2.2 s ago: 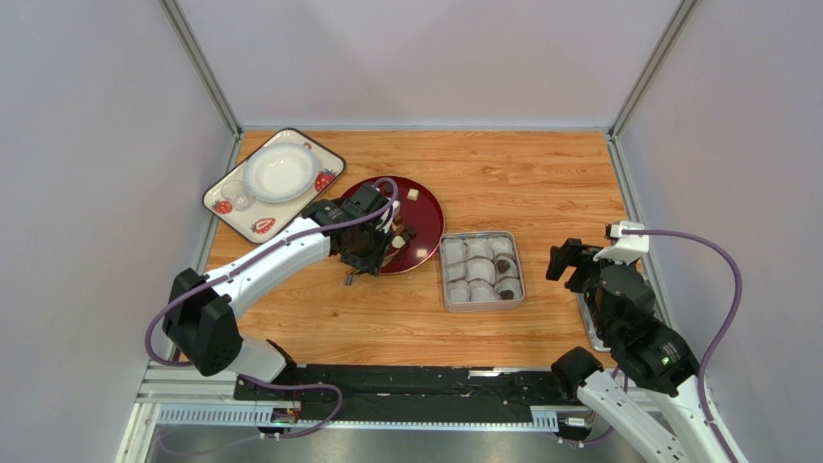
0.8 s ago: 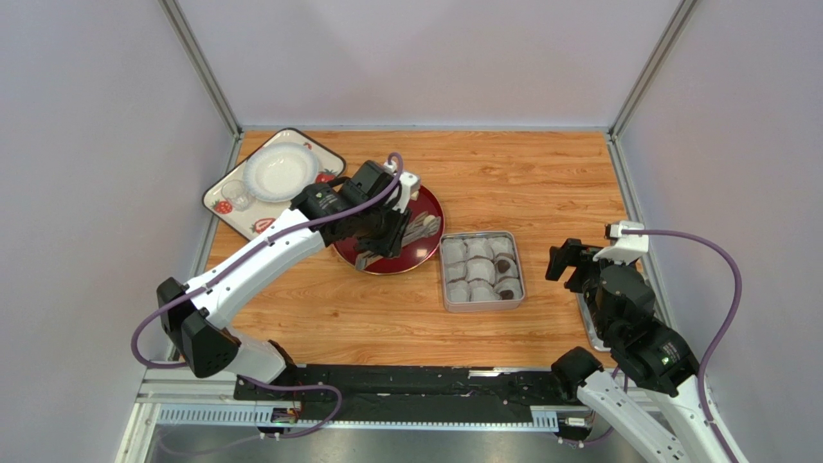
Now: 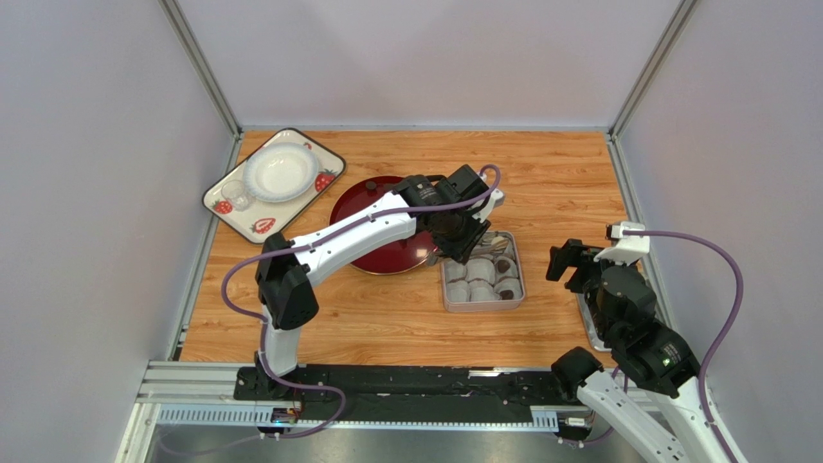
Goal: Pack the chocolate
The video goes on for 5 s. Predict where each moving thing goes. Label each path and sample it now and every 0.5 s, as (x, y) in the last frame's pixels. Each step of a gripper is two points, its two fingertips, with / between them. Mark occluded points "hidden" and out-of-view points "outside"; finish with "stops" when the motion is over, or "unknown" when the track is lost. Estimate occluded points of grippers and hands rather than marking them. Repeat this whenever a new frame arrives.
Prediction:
metal tongs: (468, 251) (471, 249) (472, 248) (456, 242) (409, 243) (376, 250) (385, 252) (388, 252) (385, 253) (399, 266) (426, 285)
square dark chocolate: hidden hidden hidden hidden hidden (405, 237) hidden hidden hidden hidden (467, 276)
robot's left gripper: (457, 256)/(466, 263) (461, 253)/(471, 261) (463, 250)/(474, 259) (456, 247)/(463, 253) (395, 248)/(403, 252) (368, 253)/(381, 258) (374, 257)/(388, 261) (376, 258)/(389, 262) (378, 260)/(384, 262) (390, 273)/(396, 276) (419, 293)/(423, 298)

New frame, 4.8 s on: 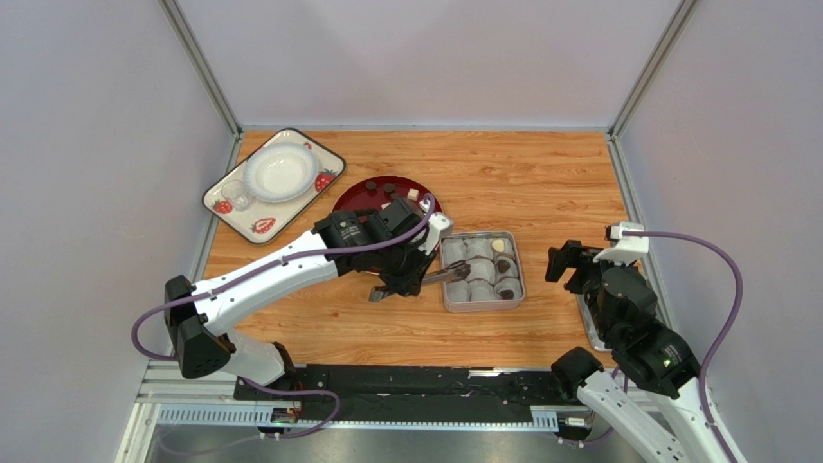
metal tongs: (420, 282) (438, 292) (444, 289) (440, 284) (410, 251) (394, 242) (397, 230) (402, 231) (392, 245) stops
square dark chocolate: (462, 270) (480, 288) stops
robot's left gripper: (413, 288)/(417, 293) (429, 297)/(434, 303) (433, 292)/(441, 300) (433, 290)/(440, 298) (398, 254)/(405, 258) (382, 249)/(390, 252) (392, 238)/(401, 240) (400, 247)/(408, 249) (386, 259)/(394, 261) stops

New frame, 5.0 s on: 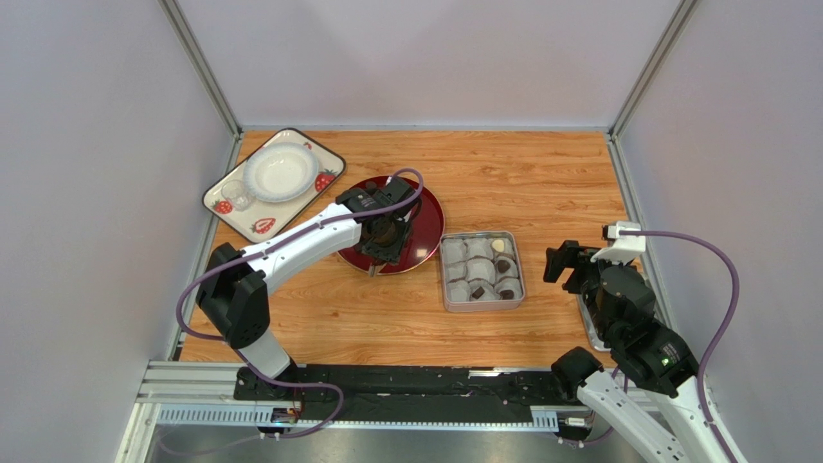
metal tongs: (391, 247) (395, 252) (396, 250) (414, 272) (405, 292) (410, 293) (413, 292) (404, 278) (378, 257) (371, 242) (374, 240)
round dark chocolate: hidden hidden (415, 232) (459, 253) (454, 282) (454, 292) stops
robot's left gripper: (381, 259)/(393, 262) (384, 258)/(396, 262) (390, 257)/(398, 260) (404, 276)/(409, 282) (395, 296)/(399, 304) (399, 295)/(404, 305) (402, 292)/(407, 304) (401, 275)/(405, 281) (366, 256)/(373, 259) (362, 250)/(370, 252) (369, 246)/(377, 249)

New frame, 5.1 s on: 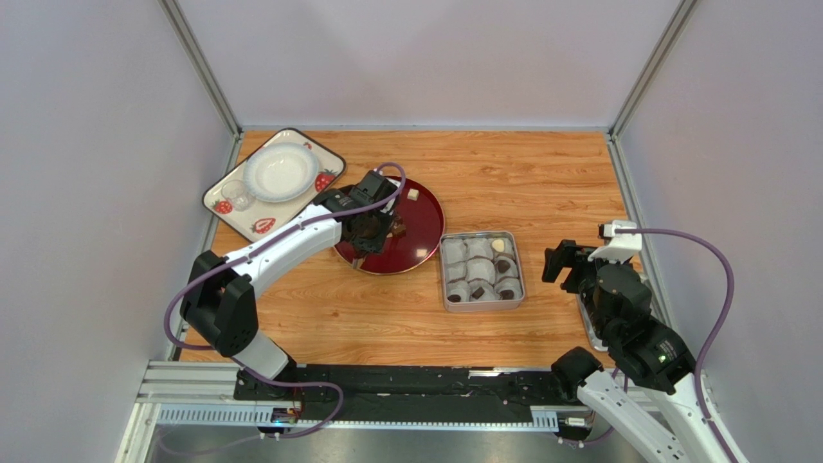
metal tongs: (374, 240) (371, 242) (373, 245) (377, 247) (382, 250) (414, 257) (440, 271) (445, 270) (405, 248) (362, 251) (351, 252)
brown milk chocolate: (400, 229) (400, 231) (400, 234) (400, 236) (401, 236) (450, 241) (478, 265) (482, 272) stops
robot's left gripper: (370, 247)/(378, 250) (366, 251)/(374, 254) (366, 252)/(377, 256) (371, 255)/(383, 259) (376, 257)/(384, 259) (405, 262)/(411, 268) (431, 273)/(438, 282) (433, 272)/(440, 282) (408, 250)/(414, 256) (350, 259)/(358, 262) (340, 259)/(352, 261)

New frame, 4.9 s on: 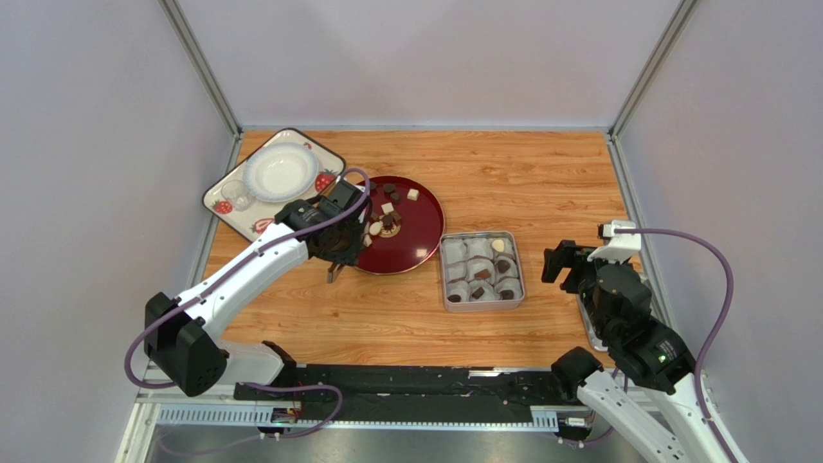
metal tongs: (351, 252) (352, 253) (355, 255) (369, 249) (419, 248) (441, 251) (449, 251) (442, 239) (380, 244) (356, 249) (355, 245)
small white chocolate: (366, 239) hidden hidden hidden hidden hidden (477, 247) stops
robot's left gripper: (341, 259)/(352, 261) (342, 260)/(356, 263) (347, 262)/(356, 264) (360, 259)/(368, 261) (412, 252)/(419, 257) (435, 258)/(441, 263) (439, 254)/(449, 261) (437, 247)/(446, 253) (376, 246)/(384, 249) (342, 256)/(353, 258) (345, 251)/(359, 255)

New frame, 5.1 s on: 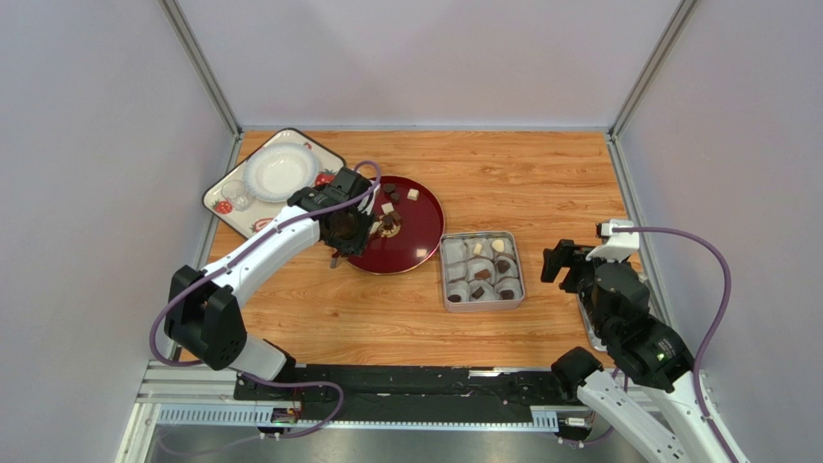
metal tongs: (356, 243) (355, 244) (376, 247) (401, 262) (417, 275) (419, 273) (401, 265) (353, 254) (341, 260) (345, 260) (347, 264)
oval white chocolate: (375, 229) (372, 229) hidden hidden hidden hidden (455, 275) stops
robot's left gripper: (346, 249)/(359, 253) (348, 252)/(356, 255) (362, 255)/(369, 258) (398, 269)/(405, 274) (410, 279)/(417, 285) (412, 279)/(421, 287) (406, 268)/(412, 272) (346, 265)/(355, 267) (332, 268)/(347, 271) (332, 271)/(348, 274) (340, 274)/(350, 275)

